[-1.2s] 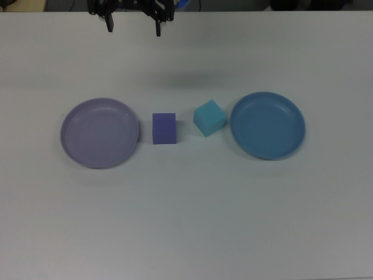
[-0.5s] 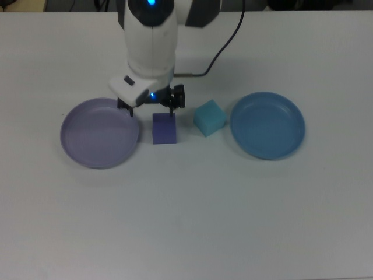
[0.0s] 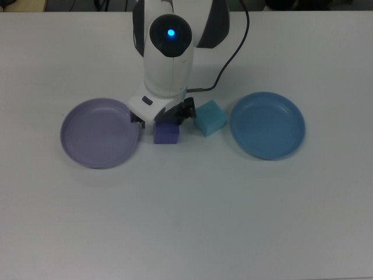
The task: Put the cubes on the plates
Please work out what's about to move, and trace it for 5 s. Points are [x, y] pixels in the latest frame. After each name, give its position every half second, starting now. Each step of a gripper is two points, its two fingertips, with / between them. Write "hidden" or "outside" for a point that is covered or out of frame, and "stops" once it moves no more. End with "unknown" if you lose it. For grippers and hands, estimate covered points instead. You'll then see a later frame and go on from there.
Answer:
purple cube: [167, 128] [166, 129] [149, 130] [105, 130] [99, 135] stops
light blue cube: [210, 118] [210, 118] [210, 118] [210, 118] [210, 118] [210, 118] [210, 118] [209, 119] [219, 112] [248, 108] [266, 112]
gripper: [145, 126]/[179, 123] [153, 126]/[176, 124] [138, 124]/[161, 123] [91, 127]/[113, 128] [86, 125]/[121, 128] [163, 119]/[198, 114] [197, 121]/[228, 112] [197, 124]/[221, 114] [201, 115]/[221, 109] [250, 105]/[270, 103] [256, 109]/[280, 106]

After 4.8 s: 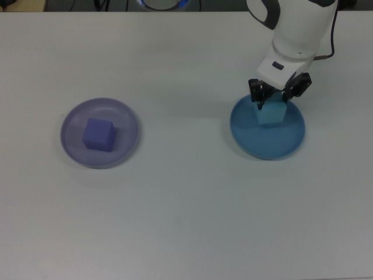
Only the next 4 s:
light blue cube: [270, 107] [261, 118] stops
gripper: [261, 106]/[282, 104] [252, 107]/[285, 105] [205, 60]/[245, 64] [146, 39]/[187, 44] [131, 34]/[172, 41] [128, 35]/[170, 39] stops

